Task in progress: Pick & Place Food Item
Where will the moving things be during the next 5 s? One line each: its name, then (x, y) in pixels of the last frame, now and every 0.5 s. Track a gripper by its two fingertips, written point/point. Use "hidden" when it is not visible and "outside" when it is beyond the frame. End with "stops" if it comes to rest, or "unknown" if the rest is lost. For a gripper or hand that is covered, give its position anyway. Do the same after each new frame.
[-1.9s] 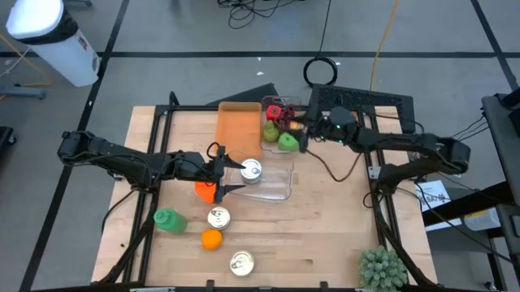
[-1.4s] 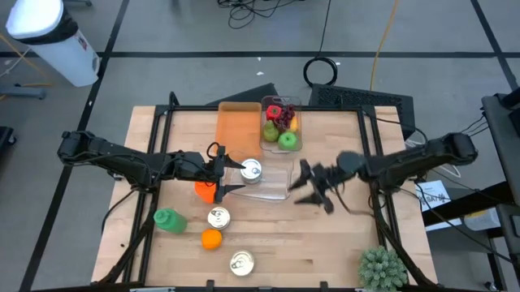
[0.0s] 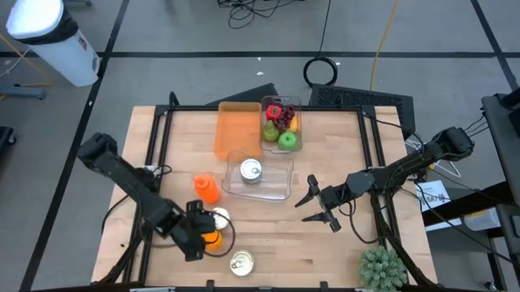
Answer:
orange fruit: (211, 239) (215, 239) (216, 239) (229, 231) (245, 209) (248, 205) (248, 204) (258, 194) (282, 192) (281, 195) (274, 196)
robot's left gripper: (210, 225)/(210, 244) (210, 232)/(211, 249) (213, 235)/(213, 248) (222, 223)/(221, 236) (242, 202)/(240, 214) (244, 196)/(242, 207) (244, 196)/(242, 207) (241, 182)/(241, 194) (256, 180)/(255, 193) (270, 180)/(267, 204) (272, 183)/(268, 208)
robot's right gripper: (300, 220)/(294, 208) (300, 220)/(294, 207) (300, 220)/(294, 207) (300, 220)/(294, 207) (290, 216)/(286, 203) (257, 210)/(256, 189) (247, 212)/(246, 193) (257, 203)/(258, 187) (284, 200)/(281, 183) (284, 202)/(279, 186) (270, 205)/(266, 188)

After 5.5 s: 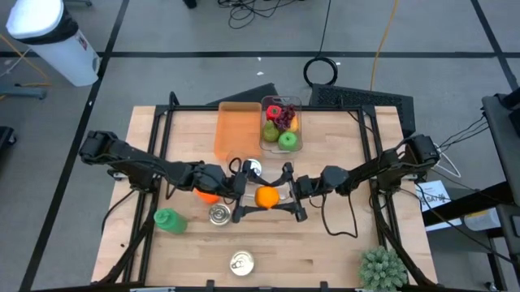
orange fruit: (266, 197) (267, 197) (268, 196) (269, 195) (271, 194) (263, 177) (266, 137) (269, 133) (268, 138) (269, 144) (269, 146)
robot's left gripper: (271, 187)/(267, 211) (268, 185)/(264, 208) (265, 184)/(262, 207) (266, 183)/(263, 206) (269, 188)/(266, 206) (258, 170)/(259, 188) (261, 122)/(266, 137) (266, 127)/(272, 136) (263, 135)/(269, 143) (263, 131)/(271, 143) (255, 121)/(263, 132)
robot's right gripper: (269, 204)/(265, 187) (270, 203)/(266, 185) (271, 203)/(267, 186) (271, 204)/(267, 186) (272, 206)/(266, 186) (283, 189)/(283, 166) (299, 184)/(299, 163) stops

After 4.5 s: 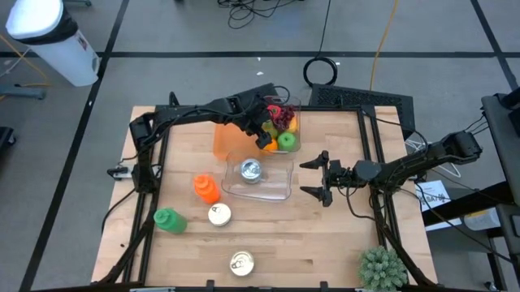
blue can with gold lid: (242, 263) (242, 263) (242, 263) (242, 263) (242, 263) (257, 250) (272, 236) (280, 230) (282, 229) stops
robot's left gripper: (263, 131)/(271, 143) (255, 121)/(263, 132) (234, 131)/(235, 150) (210, 145)/(209, 164) (212, 151)/(211, 168) stops
robot's right gripper: (299, 186)/(298, 165) (299, 186)/(298, 166) (301, 192)/(299, 172) (286, 222)/(281, 199) (253, 284)/(247, 258) (256, 277)/(254, 254) (278, 253)/(283, 232) (277, 242)/(285, 222) (285, 229)/(297, 212) (295, 219)/(308, 204) (304, 213)/(320, 200)

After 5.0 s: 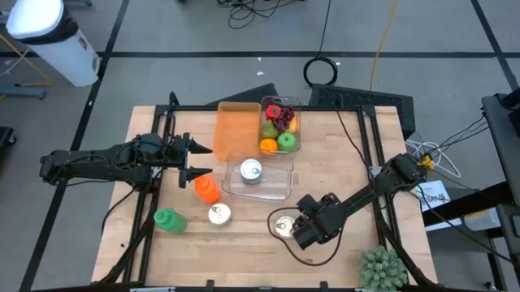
blue can with gold lid: (286, 227) (284, 228) (283, 228) (287, 219) (292, 210) (295, 207) (296, 196) (297, 187) (297, 188) (298, 185) (300, 182)
robot's right gripper: (304, 213)/(320, 200) (298, 220)/(312, 206) (295, 221)/(309, 206) (304, 213)/(319, 200) (314, 207)/(330, 195) (303, 224)/(317, 212) (287, 224)/(300, 210) (293, 207)/(308, 195) (290, 197)/(306, 187) (295, 193)/(312, 184) (294, 191)/(310, 181)

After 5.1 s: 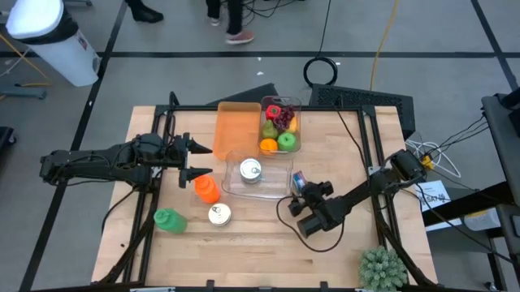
blue can with gold lid: (300, 182) (306, 188) (279, 191) (266, 182) (263, 187) (263, 193) stops
blue can with silver lid: (219, 214) (219, 214) (219, 214) (219, 214) (219, 214) (219, 214) (219, 214) (219, 214) (221, 215) (226, 223) (228, 237)
robot's left gripper: (213, 151)/(213, 169) (213, 151)/(213, 169) (213, 151)/(213, 169) (213, 151)/(213, 169) (213, 151)/(213, 169) (213, 151)/(213, 169) (213, 151)/(213, 169) (218, 172)/(216, 190) (219, 217)/(214, 239) (221, 232)/(218, 252) (229, 233)/(225, 253)
robot's right gripper: (293, 190)/(308, 181) (303, 193)/(310, 188) (281, 197)/(286, 187) (271, 180)/(271, 173) (270, 186)/(271, 174) (264, 194)/(271, 179) (275, 247)/(274, 227) stops

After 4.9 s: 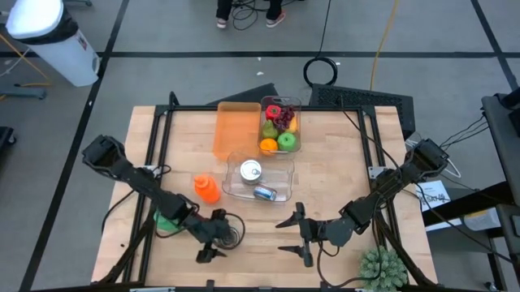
blue can with silver lid: (228, 237) (228, 238) (231, 240) (232, 242) (234, 242) (231, 240) (222, 237) (221, 237) (222, 235) (219, 231) (221, 219)
robot's left gripper: (232, 237)/(226, 258) (212, 214)/(219, 232) (213, 215)/(220, 232) (217, 220)/(223, 238) (219, 221)/(225, 238) (215, 217)/(223, 233) (203, 207)/(213, 222) (206, 215)/(215, 231) (211, 225)/(220, 242) (212, 224)/(222, 241) (216, 216)/(229, 230)

